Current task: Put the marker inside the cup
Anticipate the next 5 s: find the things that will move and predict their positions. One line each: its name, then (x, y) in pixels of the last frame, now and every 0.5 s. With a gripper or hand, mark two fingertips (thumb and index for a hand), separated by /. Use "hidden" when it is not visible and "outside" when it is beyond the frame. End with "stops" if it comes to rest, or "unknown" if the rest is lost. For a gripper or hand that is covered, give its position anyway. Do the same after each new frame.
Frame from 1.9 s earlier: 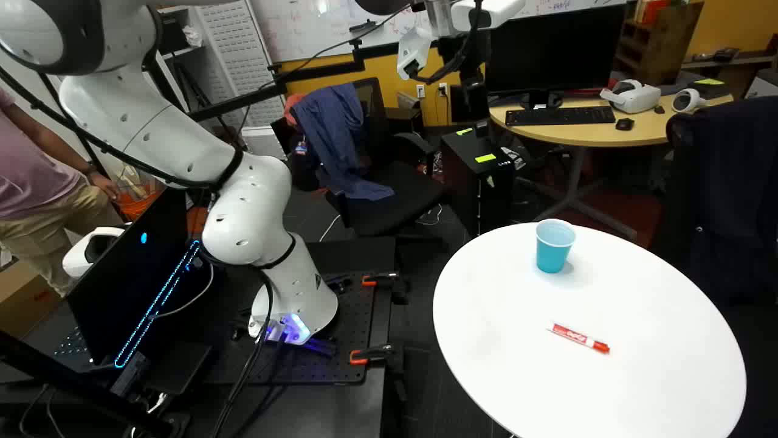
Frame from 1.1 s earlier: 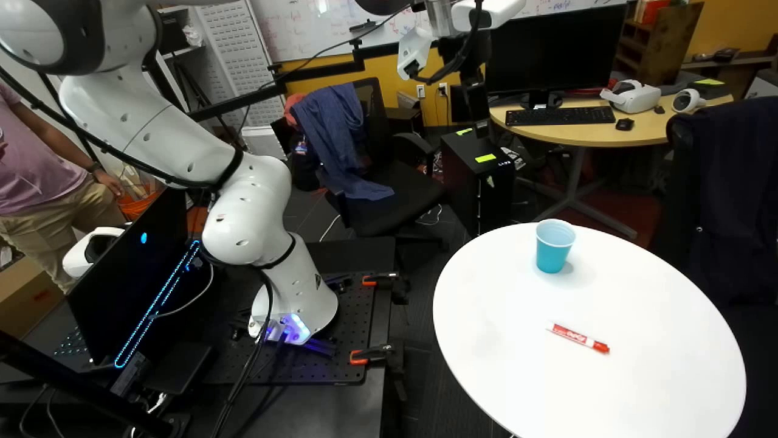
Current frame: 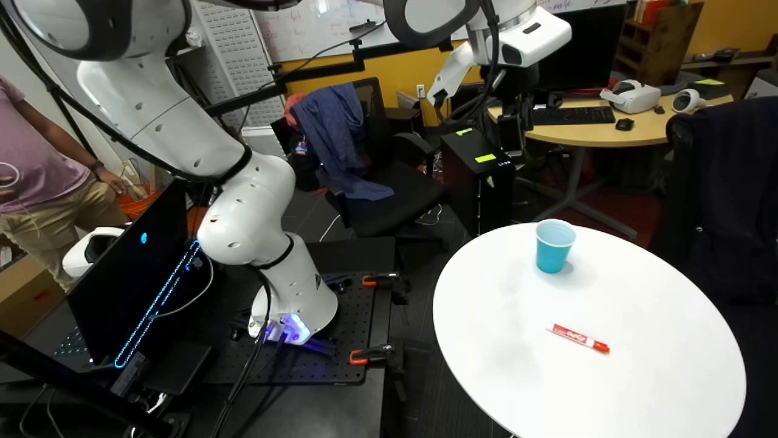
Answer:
human hand on the left: (8, 185)/(17, 193) (16, 204)/(29, 213) (23, 213)/(36, 223) (25, 224)/(37, 235) (15, 212)/(28, 221) (16, 203)/(29, 212) (22, 206)/(36, 216) (27, 213)/(40, 223) (26, 219)/(39, 229) (21, 227)/(33, 238) (17, 234)/(30, 245)
gripper: (523, 161)/(528, 130) (544, 192)/(554, 159) (554, 230)/(567, 198) (554, 258)/(569, 227) (552, 280)/(568, 250) (551, 282)/(566, 252) (551, 287)/(566, 258) (556, 302)/(571, 273) (562, 311)/(574, 282) (562, 325)/(571, 294) (562, 348)/(573, 316)

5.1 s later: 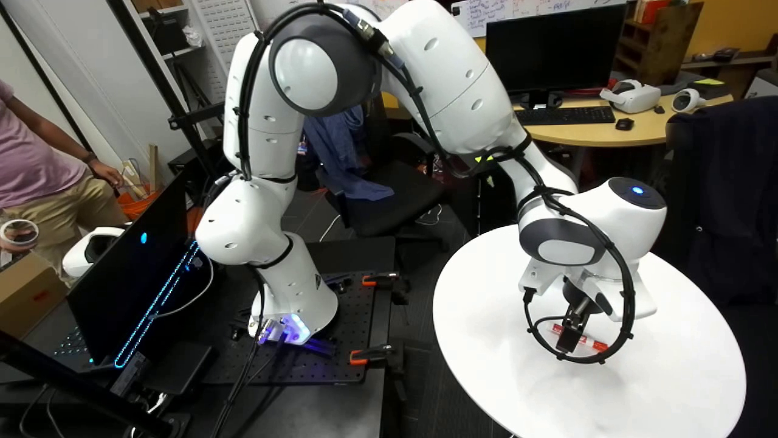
red marker: (579, 338) (579, 338) (579, 338) (579, 338) (579, 338) (581, 336) (587, 323) (581, 290) (571, 251) (561, 218) (562, 210)
human hand on the left: (21, 235)/(33, 246) (29, 237)/(42, 247) (33, 239)/(46, 249) (33, 240)/(45, 250) (32, 241)/(44, 250) (22, 229)/(34, 239) (6, 205)/(13, 215) (13, 185)/(22, 195) (30, 168)/(42, 177) (50, 157)/(63, 166) (67, 159)/(77, 168)
gripper: (563, 350)/(573, 317) (571, 348)/(580, 315) (575, 352)/(583, 319) (574, 356)/(582, 323) (578, 351)/(583, 330) (583, 344)/(584, 337) (589, 334)/(591, 327) (585, 301)/(587, 294) (576, 259)/(578, 252) (566, 222)/(566, 217) (566, 212)/(566, 207)

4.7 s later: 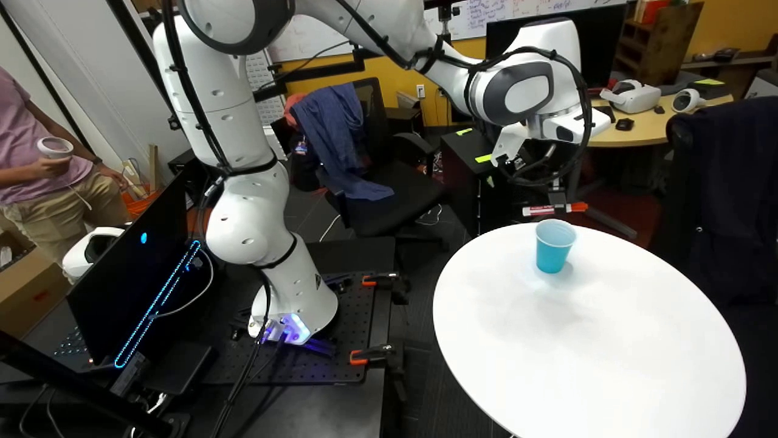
red marker: (556, 209) (568, 212) (578, 212) (588, 213) (589, 218) (590, 224) (587, 227) (582, 229) (583, 235) (553, 253) (554, 253)
human hand on the left: (57, 158)/(69, 167) (75, 159)/(84, 169) (82, 161)/(91, 170) (87, 162)/(97, 170) (90, 164)/(99, 172) (92, 166)/(102, 173) (89, 164)/(99, 172) (81, 162)/(90, 171) (79, 164)/(88, 174) (72, 160)/(80, 169) (51, 148)/(60, 159)
gripper: (562, 213)/(562, 208) (575, 215)/(575, 211) (588, 216)/(589, 214) (592, 214)/(594, 212) (601, 221)/(603, 219) (599, 226)/(601, 224) (590, 231)/(592, 229) (584, 229)/(586, 226) (586, 235)/(590, 232) (579, 236)/(592, 227) (576, 226)/(594, 215)

